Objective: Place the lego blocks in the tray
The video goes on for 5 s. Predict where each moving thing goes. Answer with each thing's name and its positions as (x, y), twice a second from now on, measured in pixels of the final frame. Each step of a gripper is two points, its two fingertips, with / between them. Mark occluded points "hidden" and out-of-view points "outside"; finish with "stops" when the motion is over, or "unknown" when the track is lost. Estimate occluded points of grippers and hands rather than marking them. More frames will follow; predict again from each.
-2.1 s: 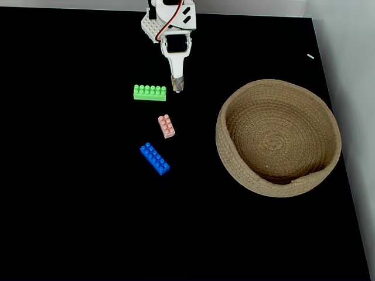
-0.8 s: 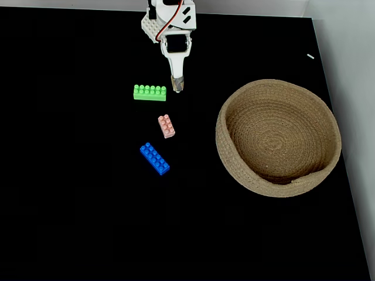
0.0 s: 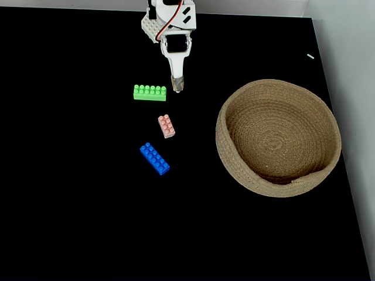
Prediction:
green lego brick: (150, 93) (150, 93) (150, 93) (150, 93) (150, 91) (151, 85) (174, 78) (238, 90) (260, 99) (264, 101) (264, 101)
white robot gripper: (178, 91)/(177, 89) (178, 91)/(176, 89) (164, 89)/(169, 80) (154, 95)/(164, 76) (154, 100)/(163, 82) (157, 95)/(165, 82) (181, 85)/(188, 72) (243, 95)/(247, 81) (247, 105)/(253, 92) (196, 110)/(208, 103) (153, 118)/(174, 115)

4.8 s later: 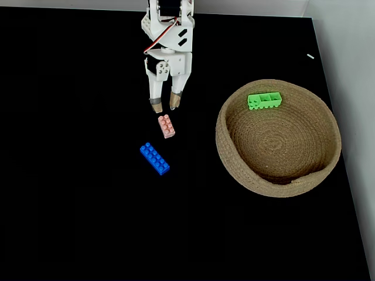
pink lego brick: (166, 126) (166, 127) (166, 127) (163, 133) (160, 134) (158, 134) (158, 134) (168, 118) (241, 93) (247, 124) (253, 155)
white robot gripper: (158, 112)/(173, 109) (145, 128)/(174, 125) (161, 129)/(177, 125) (170, 126)/(175, 126) (142, 129)/(170, 125) (135, 130)/(168, 129) (146, 139)/(169, 136) (161, 124)/(175, 120) (241, 97)/(249, 89) (181, 112)/(203, 107) (121, 126)/(156, 125)

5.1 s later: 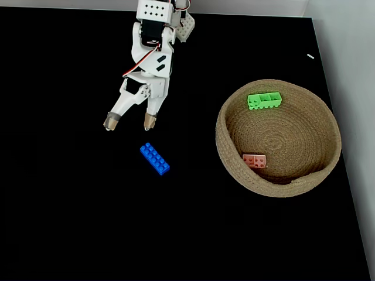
blue lego brick: (155, 159) (155, 159) (155, 159) (156, 153) (189, 136) (243, 112) (259, 123) (260, 126) stops
white robot gripper: (108, 129)/(147, 129) (124, 145)/(162, 136) (127, 165)/(163, 155) (147, 158)/(165, 150) (188, 139)/(197, 132) (244, 112)/(250, 104) (243, 113)/(253, 105) (193, 129)/(200, 124) (141, 130)/(146, 128) (147, 113)/(151, 110) (156, 103)/(161, 100)

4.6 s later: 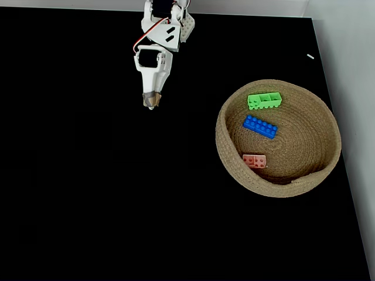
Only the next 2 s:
white robot gripper: (151, 108)/(155, 106) (158, 101)/(162, 99) (165, 94)/(169, 91) (167, 92)/(174, 88) (165, 93)/(178, 88)

